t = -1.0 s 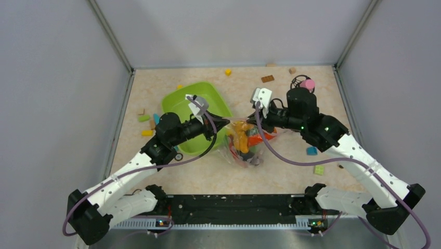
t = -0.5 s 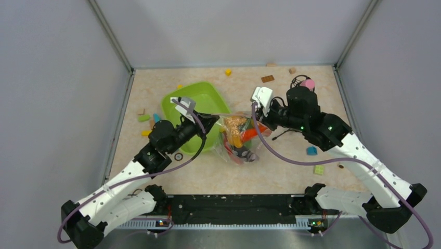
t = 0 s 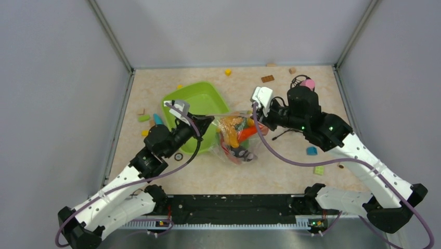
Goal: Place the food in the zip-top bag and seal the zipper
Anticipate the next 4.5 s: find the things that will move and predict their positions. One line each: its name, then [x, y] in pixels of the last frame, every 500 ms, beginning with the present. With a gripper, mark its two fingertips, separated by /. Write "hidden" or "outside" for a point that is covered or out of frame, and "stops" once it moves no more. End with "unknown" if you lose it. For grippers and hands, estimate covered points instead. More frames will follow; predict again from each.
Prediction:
clear zip-top bag of toy food: [239, 137] [244, 135] [245, 144] [240, 145] [233, 144] [237, 143] [246, 141] [255, 143] [262, 148] [263, 150]
left gripper: [214, 117]/[214, 120] [218, 106]/[229, 130] [231, 111]/[232, 132] [230, 118]/[228, 132] [225, 126]/[223, 130] [227, 126]/[226, 130] [221, 119]/[222, 127] [204, 105]/[205, 122] [203, 108]/[204, 125] [202, 114]/[203, 130]
right gripper: [255, 116]/[256, 120] [241, 113]/[242, 116] [242, 120]/[242, 123] [249, 121]/[251, 124] [259, 120]/[261, 124] [265, 118]/[268, 123] [280, 119]/[281, 128] [290, 128]/[289, 140] [295, 138]/[293, 151] [299, 136]/[297, 149]

